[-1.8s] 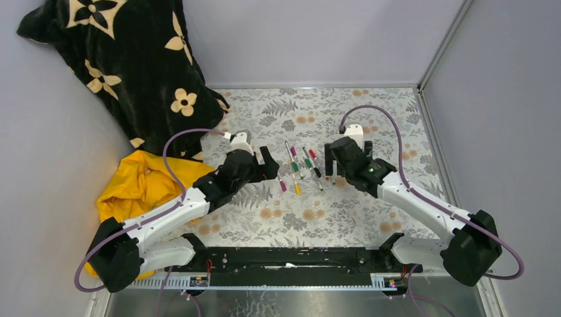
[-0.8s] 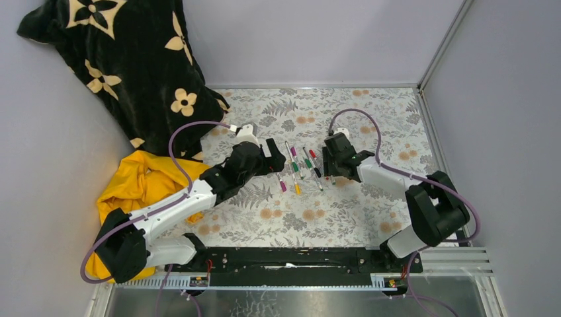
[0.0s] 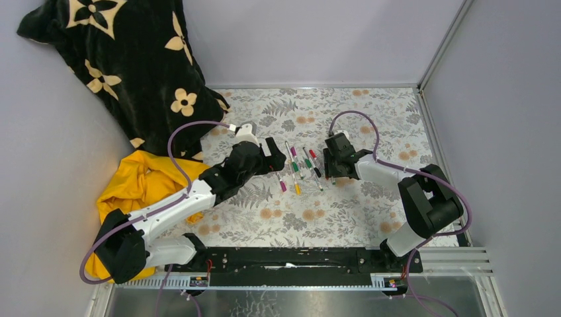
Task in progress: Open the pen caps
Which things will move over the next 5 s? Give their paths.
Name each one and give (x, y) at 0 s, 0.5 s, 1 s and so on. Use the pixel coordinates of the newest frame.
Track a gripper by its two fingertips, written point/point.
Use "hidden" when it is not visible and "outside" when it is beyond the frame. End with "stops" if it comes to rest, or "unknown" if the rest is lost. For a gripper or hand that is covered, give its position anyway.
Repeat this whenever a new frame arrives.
white pen with dark green end: (330, 171) (330, 171) (329, 170) (325, 171) (318, 172) (315, 173) (315, 173) (314, 172) (312, 172) stops
robot's left gripper: (263, 161)/(285, 157) (264, 161)/(286, 156) (272, 163)/(289, 154) (294, 164)/(307, 153) (304, 161)/(314, 150) (308, 157)/(313, 152) (310, 154)/(310, 154) (310, 155)/(310, 155) (311, 156)/(311, 156) (306, 153)/(306, 153) (305, 149)/(305, 149)
robot's right gripper: (329, 172)/(339, 171) (328, 176)/(335, 176) (332, 176)/(332, 176) (326, 169)/(326, 169) (315, 174)/(315, 174) (313, 176)/(313, 176) (313, 175)/(313, 175) (310, 176)/(316, 174) (307, 172)/(309, 171) (306, 170)/(306, 170) (305, 167)/(305, 167)

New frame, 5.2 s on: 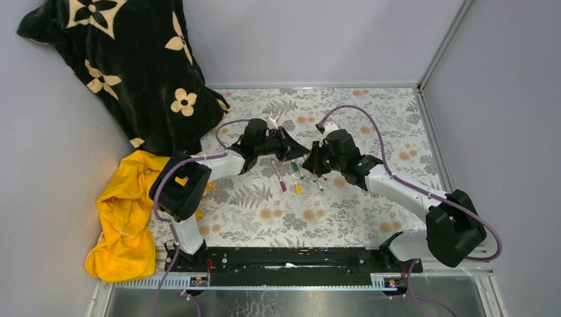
white pen with dark green end: (309, 168) (309, 168) (310, 169) (317, 182) (329, 190) (341, 170) (345, 170) stops
robot's left gripper: (305, 149)/(305, 149) (305, 149)/(305, 149) (305, 150)/(305, 150) (259, 120)/(259, 120) (257, 129)/(257, 129) (250, 148)/(254, 144) (250, 150)/(256, 145) (245, 155)/(253, 147) (248, 151)/(257, 143) stops
robot's right gripper: (306, 166)/(306, 166) (307, 167)/(307, 167) (307, 167)/(307, 167) (315, 200)/(315, 200) (326, 185)/(326, 185) (343, 165)/(343, 165) (339, 163)/(353, 164) (335, 153)/(350, 152) (320, 161)/(332, 158) (318, 165)/(328, 163) (319, 166)/(326, 164)

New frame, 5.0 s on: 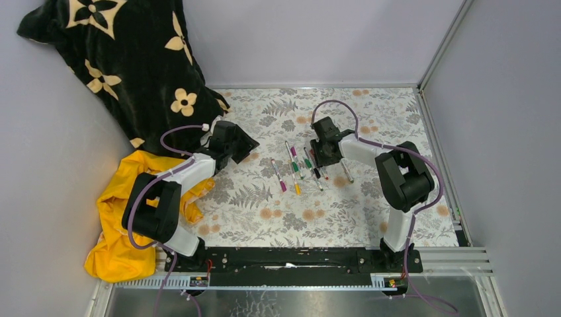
white pen with red end: (320, 165) (319, 166) (317, 166) (314, 166) (311, 167) (306, 167) (302, 166) stops
red pen cap: (313, 153) hidden (311, 154) (308, 153) (305, 154) (300, 153) (295, 152) stops
robot's left gripper: (249, 152)/(258, 143) (253, 151)/(261, 142) (271, 151)/(279, 143) (282, 146)/(289, 138) (285, 145)/(292, 137) (290, 148)/(297, 140) (291, 149)/(299, 141) (295, 146)/(300, 141) (296, 149)/(299, 145) stops
robot's right gripper: (319, 166)/(326, 164) (322, 165)/(322, 165) (318, 162)/(318, 162) (315, 168)/(315, 168) (311, 169)/(311, 169) (306, 166)/(306, 166) (302, 166)/(302, 166) stops

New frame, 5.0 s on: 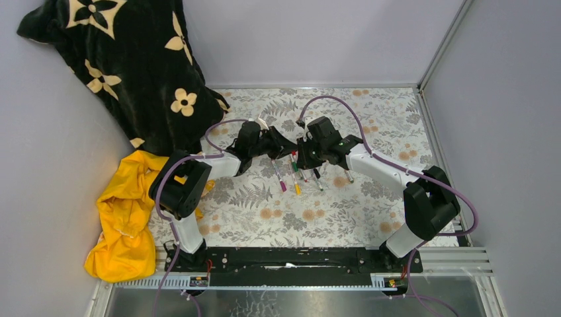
white pen with red end: (300, 166) (299, 166) (299, 165) (301, 165) (310, 167) (324, 171) (333, 174) (338, 176) (347, 175) stops
red pen cap: (294, 152) (294, 152) (294, 152) (294, 150) (285, 150) (269, 150) (258, 152) (254, 156) stops
robot's left gripper: (297, 147)/(298, 146) (297, 149)/(298, 148) (297, 148)/(298, 147) (296, 144)/(297, 142) (281, 129)/(282, 127) (271, 137)/(273, 136) (255, 152)/(257, 150) (251, 155)/(255, 152) stops
robot's right gripper: (298, 165)/(300, 165) (296, 165)/(300, 164) (296, 164)/(296, 164) (298, 162)/(298, 162) (307, 180)/(307, 180) (323, 172)/(323, 172) (334, 171)/(334, 171) (333, 173)/(339, 172) (330, 168)/(338, 166) (317, 159)/(324, 157) (307, 153)/(313, 152)

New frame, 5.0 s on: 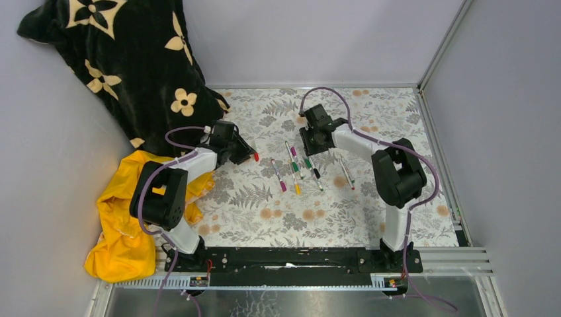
white pen with black tip: (311, 162) (311, 162) (311, 162) (305, 151) (297, 146) (293, 147) (292, 145) (294, 146) (297, 149) (300, 150) (302, 144)
black pen cap: (316, 173) (316, 173) (316, 173) (308, 163) (300, 160) (297, 161) (296, 159) (297, 161) (300, 163) (303, 165) (306, 171)
robot's left gripper: (249, 156)/(254, 151) (250, 156)/(256, 151) (255, 154)/(262, 147) (275, 150)/(282, 145) (293, 153)/(299, 150) (297, 157)/(302, 154) (299, 158)/(301, 157) (301, 160)/(302, 160) (304, 164)/(304, 164) (305, 166)/(305, 166) (308, 165)/(309, 165)
robot's right gripper: (307, 154)/(313, 152) (307, 157)/(311, 155) (308, 155)/(308, 155) (302, 141)/(302, 141) (294, 137)/(294, 137) (291, 137)/(291, 137) (290, 136)/(290, 136) (292, 137)/(292, 137) (293, 145)/(294, 145) (295, 146)/(295, 146) (298, 146)/(299, 146)

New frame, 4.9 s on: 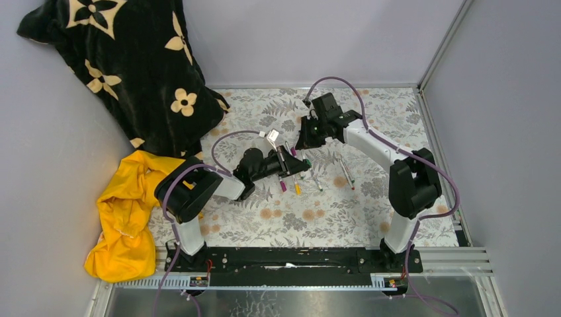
white pen with black tip: (302, 151) (305, 110) (322, 143) (335, 166) (336, 172) (335, 176) stops
black pen cap: (306, 166) (305, 188) (285, 161) (261, 164) (263, 164) (263, 164) (263, 164) (263, 164) (263, 164) hidden hidden
white pen with green cap: (315, 175) (315, 175) (315, 175) (315, 175) (315, 175) (315, 175) (315, 175) (315, 175) (313, 175) (308, 174) (302, 173)
robot's left gripper: (309, 166)/(309, 166) (308, 191)/(309, 191) (284, 154)/(285, 153) (258, 165)/(260, 164) (257, 164)/(262, 160) (251, 166)/(256, 162) (249, 160)/(257, 154) (249, 163)/(258, 155) (250, 163)/(259, 155) (262, 160)/(272, 150) (282, 158)/(291, 149)
robot's right gripper: (299, 147)/(299, 147) (298, 100)/(298, 100) (319, 140)/(320, 140) (334, 163)/(334, 163) (334, 167)/(336, 167) (332, 169)/(340, 167) (320, 167)/(330, 164) (313, 177)/(323, 174) (315, 179)/(315, 179) (311, 176)/(311, 176) (304, 177)/(304, 177)

